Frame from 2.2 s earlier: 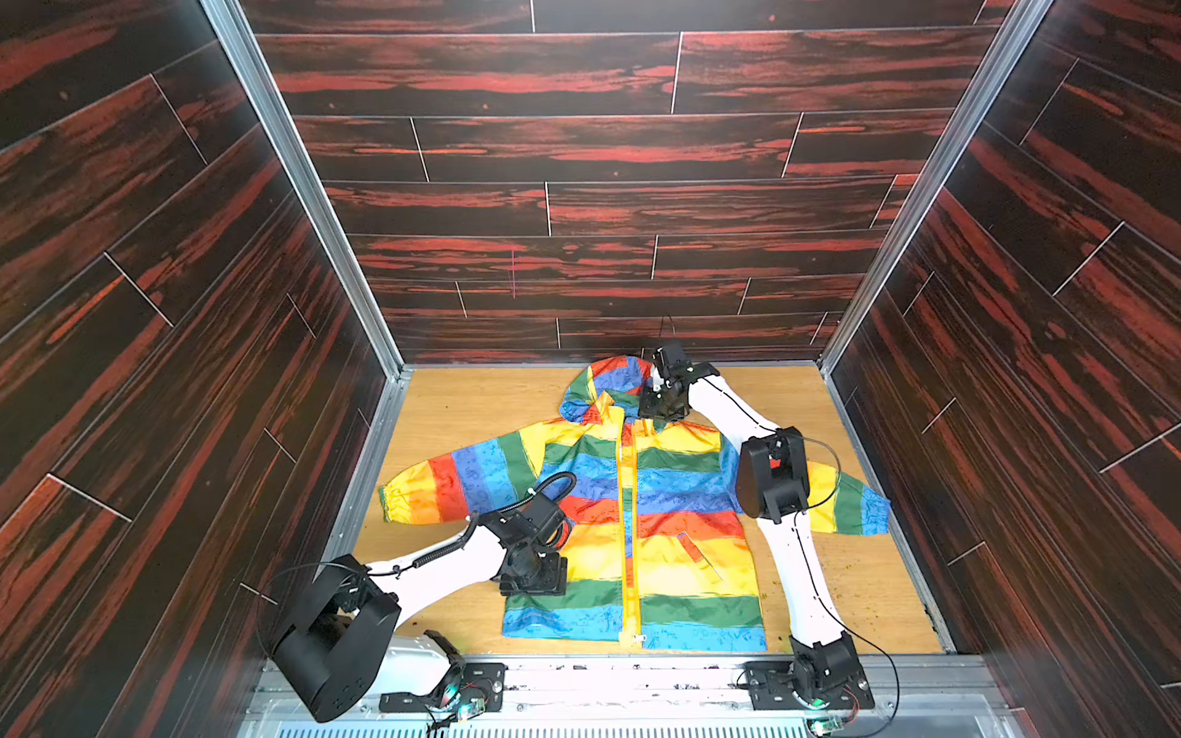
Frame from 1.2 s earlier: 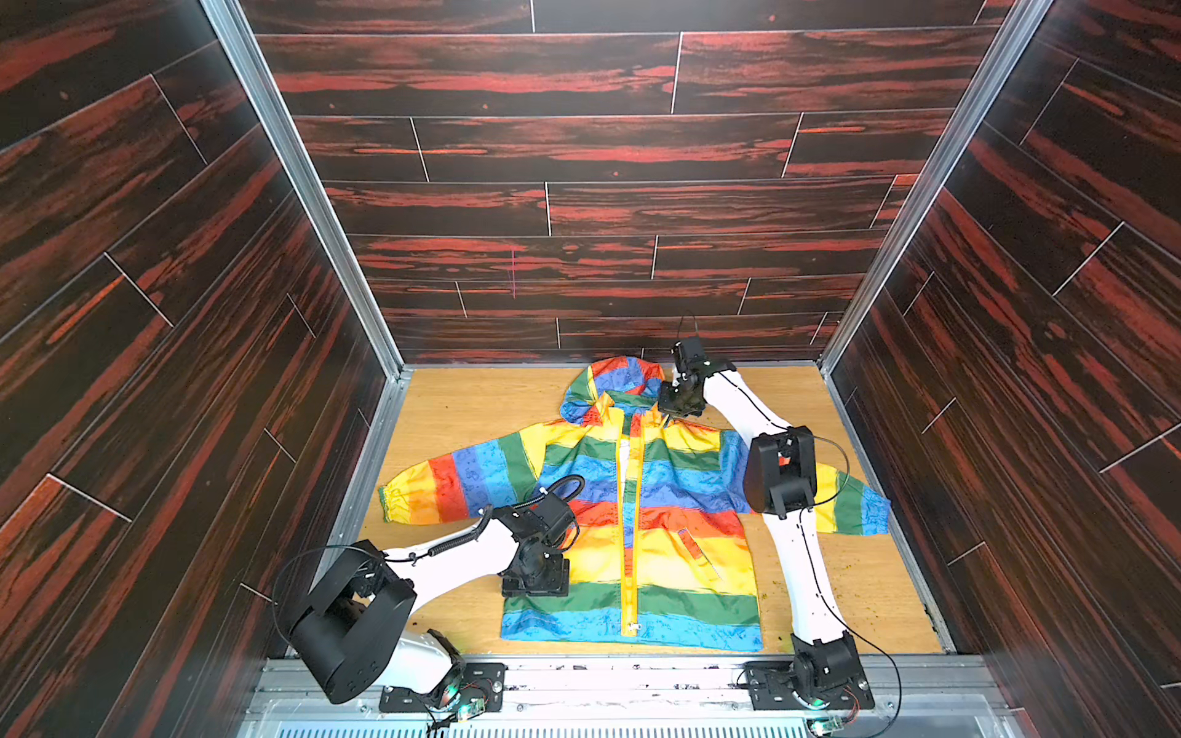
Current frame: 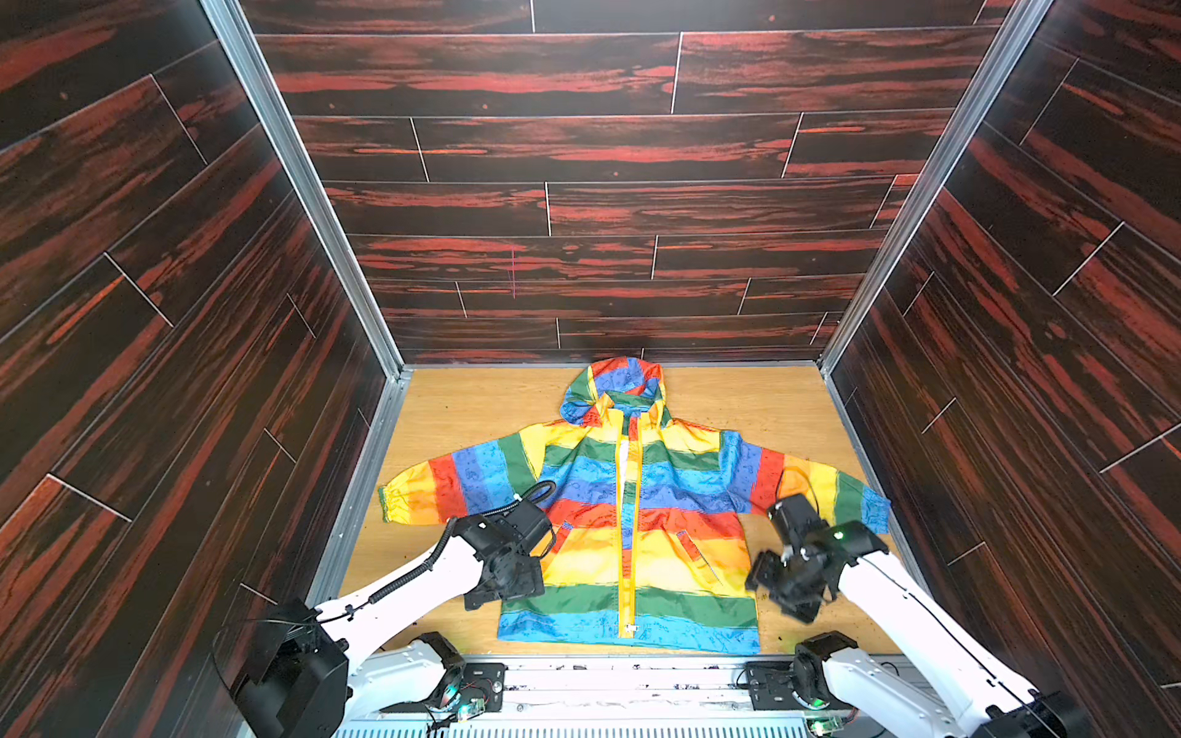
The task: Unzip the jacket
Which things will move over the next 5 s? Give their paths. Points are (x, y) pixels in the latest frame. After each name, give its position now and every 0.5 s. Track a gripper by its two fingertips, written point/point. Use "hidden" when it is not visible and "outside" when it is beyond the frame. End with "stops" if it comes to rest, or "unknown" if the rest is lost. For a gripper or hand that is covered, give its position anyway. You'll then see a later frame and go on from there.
robot's left gripper: (486, 598)/(531, 589) (490, 625)/(524, 617) (510, 623)/(515, 622) (493, 633)/(541, 620) (498, 495)/(540, 481) (536, 419)/(568, 410) (533, 412)/(562, 400) (533, 415)/(563, 403) (532, 417)/(562, 405) (514, 447)/(547, 436) (461, 467)/(491, 446)
robot's right gripper: (749, 585)/(781, 605) (741, 619)/(760, 632) (760, 610)/(760, 610) (770, 595)/(785, 609) (751, 489)/(773, 500) (641, 418)/(660, 419) (605, 405)/(620, 404) (622, 415)/(633, 414) (624, 415)/(640, 414) (743, 418)/(761, 426) (762, 461)/(775, 471)

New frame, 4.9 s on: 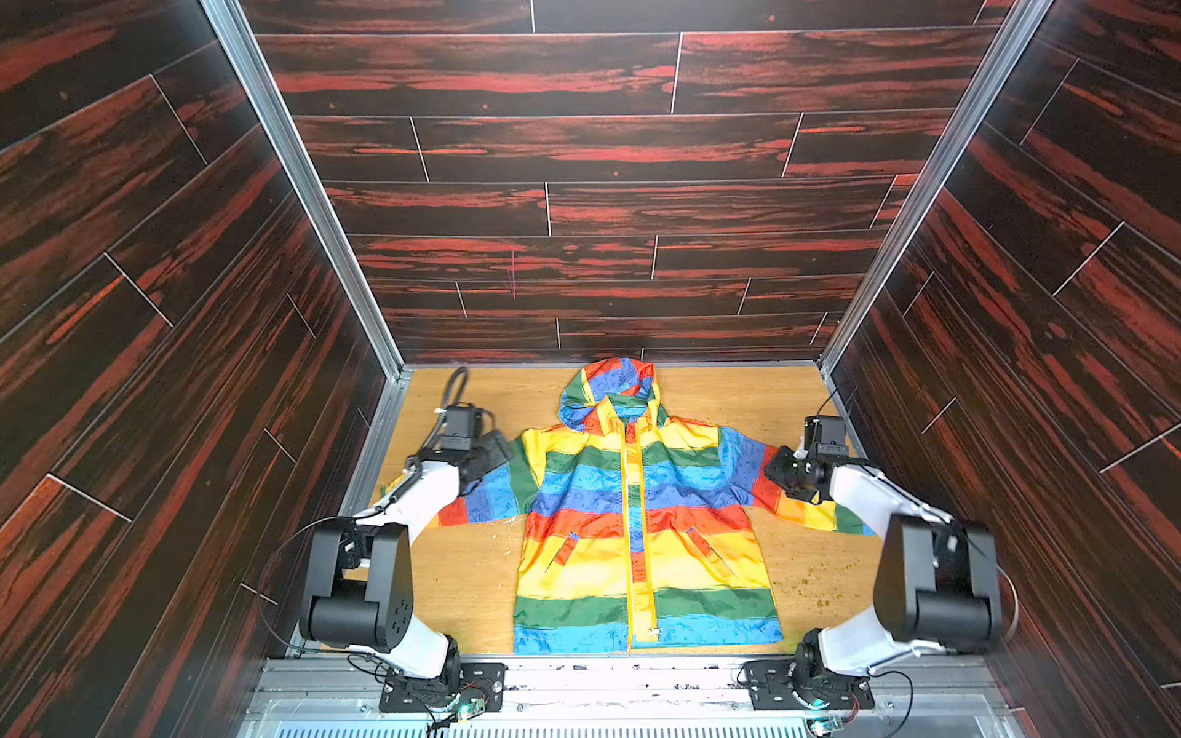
robot's left gripper: (472, 465)/(504, 446) (472, 471)/(499, 450) (518, 434)/(544, 423) (474, 452)/(498, 439) (374, 495)/(404, 464) (354, 532)/(381, 496) (349, 540)/(376, 504) (368, 542)/(390, 512) (379, 534)/(399, 510) (391, 526)/(395, 520) (387, 536)/(389, 535)
robot's right gripper: (768, 464)/(783, 475) (755, 452)/(767, 460) (730, 433)/(746, 439) (752, 442)/(768, 448) (851, 492)/(872, 512) (878, 515)/(898, 539) (877, 517)/(889, 531) (880, 520)/(882, 522) (880, 520)/(881, 522) (879, 520)/(880, 521) (880, 533)/(881, 534)

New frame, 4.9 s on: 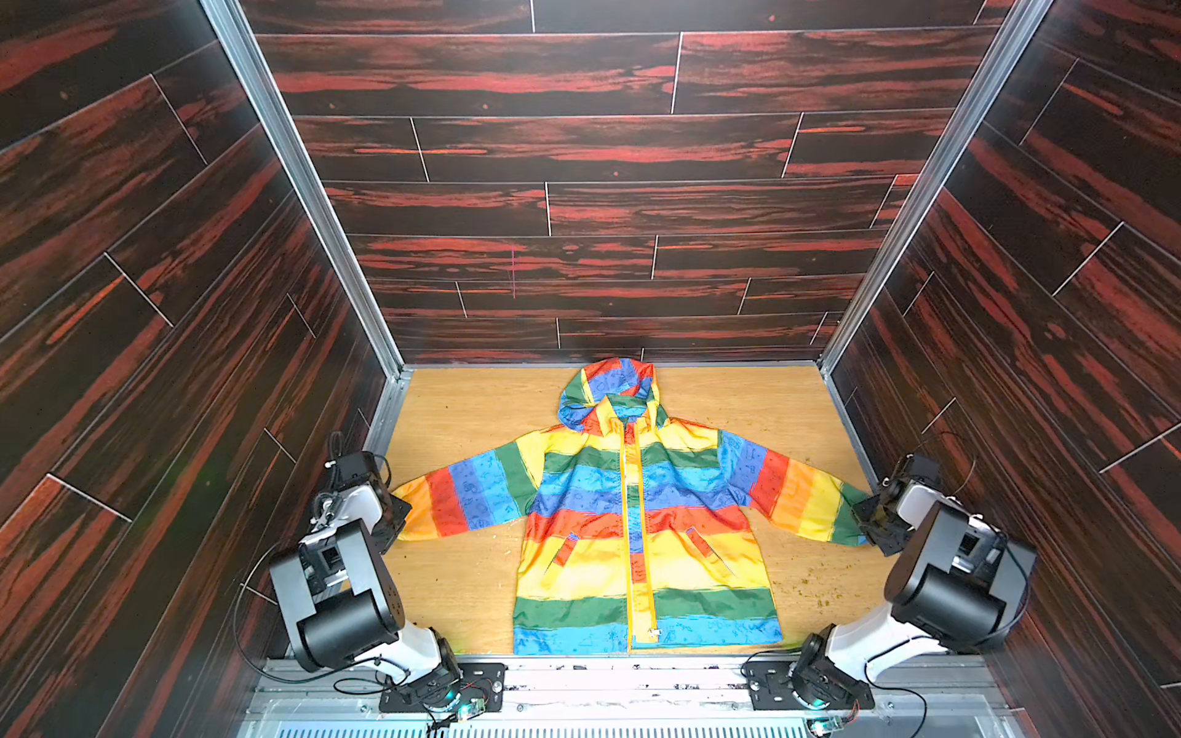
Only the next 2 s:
robot's left gripper: (390, 535)/(391, 533) (385, 540)/(386, 539) (349, 550)/(380, 507) (396, 491)/(439, 466) (432, 476)/(475, 466)
robot's right gripper: (877, 533)/(878, 534) (887, 539)/(888, 540) (889, 507)/(918, 547) (786, 446)/(832, 465) (768, 462)/(814, 470)

